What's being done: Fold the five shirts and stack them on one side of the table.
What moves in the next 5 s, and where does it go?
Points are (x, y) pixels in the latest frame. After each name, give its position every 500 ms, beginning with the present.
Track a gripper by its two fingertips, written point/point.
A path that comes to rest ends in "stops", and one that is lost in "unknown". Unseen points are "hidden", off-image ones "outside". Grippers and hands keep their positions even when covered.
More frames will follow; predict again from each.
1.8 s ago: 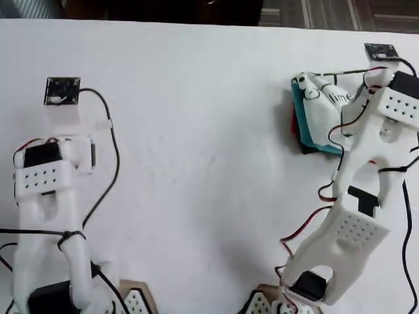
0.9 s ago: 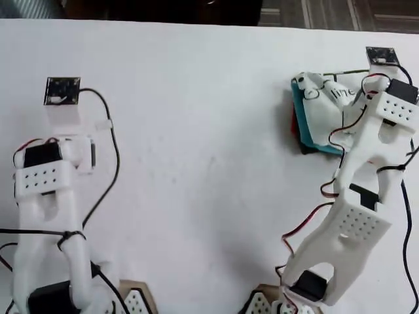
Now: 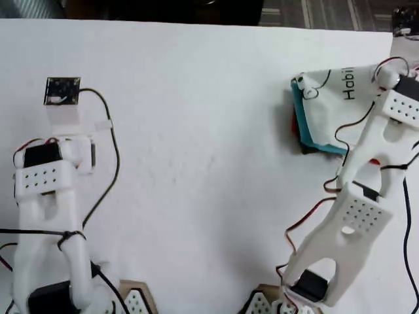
folded white printed shirt: (354, 109) (354, 109) (356, 110) (355, 109) (359, 110) (368, 112) (364, 112) (363, 112) (361, 113) (355, 114) (355, 114)
left gripper: (80, 156)/(75, 156) (82, 165)/(77, 165) stops
right gripper: (379, 94)/(384, 96) (376, 99)/(380, 101) (390, 98)/(394, 101) (385, 92)/(389, 94) (383, 101)/(388, 104) (392, 106)/(397, 109) (398, 101)/(403, 105) (398, 108)/(403, 112) (389, 102)/(394, 105) (344, 107)/(349, 109) (360, 94)/(365, 97)

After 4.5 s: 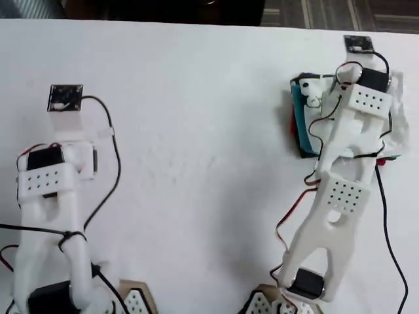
left gripper: (82, 165)/(77, 165) (81, 163)/(76, 163) (81, 163)/(76, 163) (81, 163)/(76, 163) (81, 163)/(76, 163) (82, 163)/(76, 163) (82, 164)/(77, 163) (82, 164)/(77, 164) (81, 165)/(75, 165) (79, 180)/(74, 179) (92, 220)/(87, 220)
right gripper: (344, 107)/(349, 109) (360, 94)/(365, 97) (380, 113)/(385, 115) (379, 112)/(384, 115) (385, 94)/(390, 97) (372, 104)/(377, 107) (384, 100)/(390, 103) (394, 111)/(399, 114) (401, 124)/(406, 127) outside (326, 157)/(332, 156)

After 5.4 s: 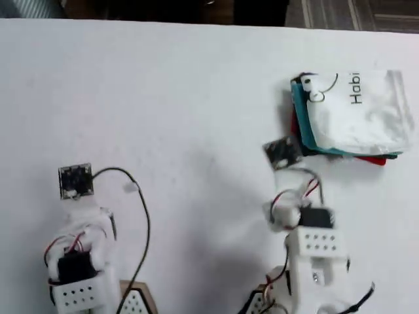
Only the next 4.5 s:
left gripper: (98, 226)/(93, 226) (118, 230)/(113, 230) stops
right gripper: (286, 209)/(292, 207) (283, 235)/(288, 235) (285, 231)/(290, 231) stops

